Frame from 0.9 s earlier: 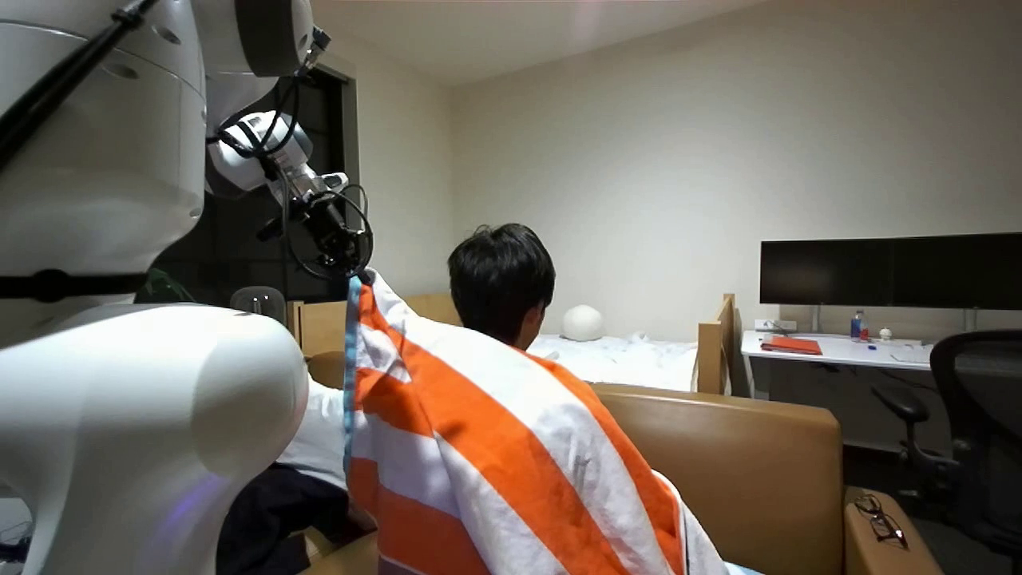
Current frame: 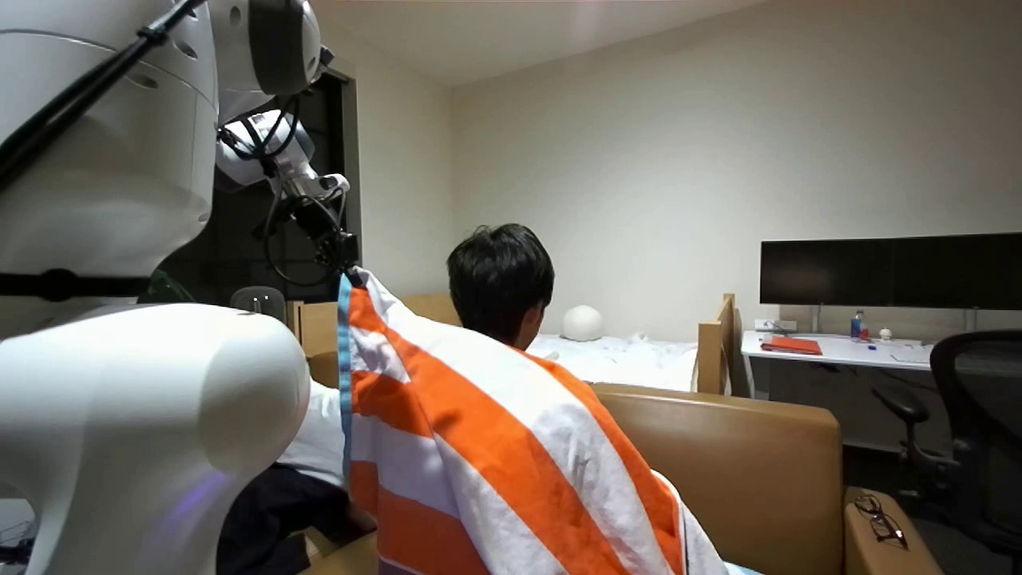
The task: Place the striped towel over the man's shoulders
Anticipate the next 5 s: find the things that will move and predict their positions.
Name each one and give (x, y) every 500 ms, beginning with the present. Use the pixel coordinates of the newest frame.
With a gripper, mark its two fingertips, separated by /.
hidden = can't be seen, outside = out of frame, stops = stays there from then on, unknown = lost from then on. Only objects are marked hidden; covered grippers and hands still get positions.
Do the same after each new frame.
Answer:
gripper: (359, 284)/(358, 285) (359, 285)/(358, 286) (356, 289)/(355, 290) (343, 293)/(343, 293) (347, 291)/(346, 292) (348, 290)/(347, 291) (348, 291)/(348, 291) (344, 295)/(345, 295) (335, 296)/(335, 297) (328, 297)/(329, 297) (322, 296)/(328, 298)

